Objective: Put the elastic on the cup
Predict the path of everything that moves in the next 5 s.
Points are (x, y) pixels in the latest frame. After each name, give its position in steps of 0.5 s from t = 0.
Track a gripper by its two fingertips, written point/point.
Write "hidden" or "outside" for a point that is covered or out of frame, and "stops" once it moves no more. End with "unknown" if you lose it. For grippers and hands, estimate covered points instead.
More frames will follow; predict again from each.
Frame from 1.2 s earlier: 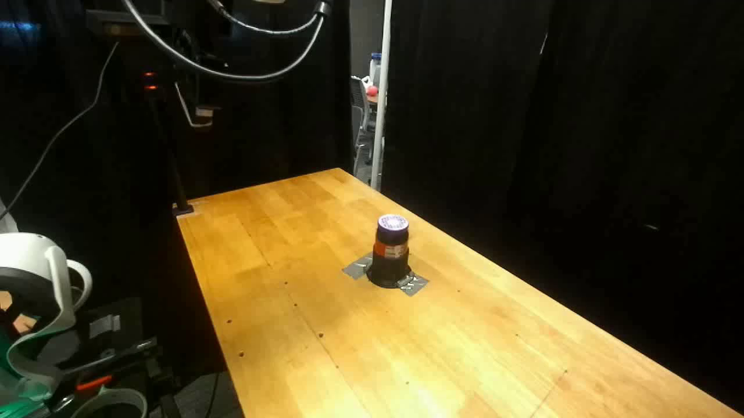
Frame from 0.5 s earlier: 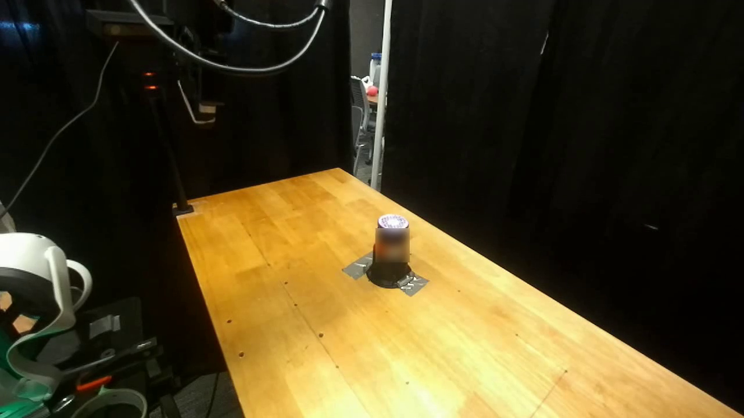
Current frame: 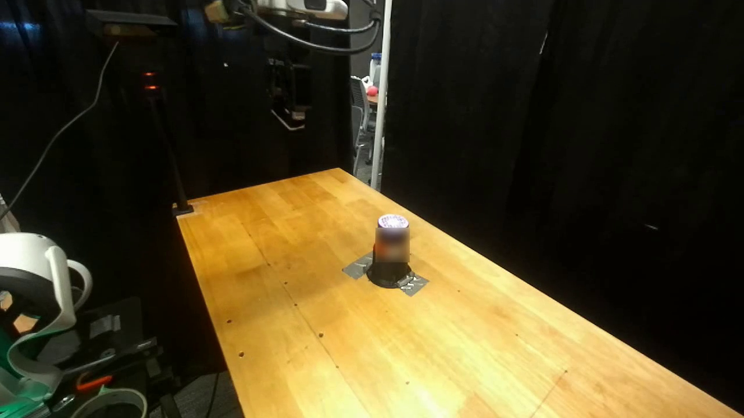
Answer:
thin elastic band: (288, 120) (359, 165) (390, 194) (399, 209) (405, 223) (405, 229) (396, 231) (387, 236) (383, 242) (385, 241) (388, 236)
gripper: (297, 132)/(281, 121) (372, 174)/(353, 162) (403, 205)/(382, 191) (413, 223)/(392, 208) (415, 236)/(393, 219) (415, 242)/(394, 224) (405, 243)/(386, 223) (389, 250)/(372, 228) (381, 260)/(366, 235) (368, 256)/(360, 242) (364, 239)/(363, 238)

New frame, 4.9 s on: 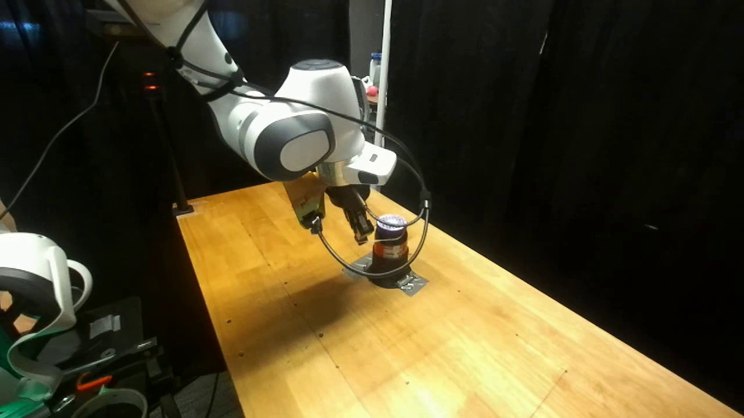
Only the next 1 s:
gripper: (362, 242)/(360, 240) (382, 233)/(380, 230) (372, 214)/(371, 211)

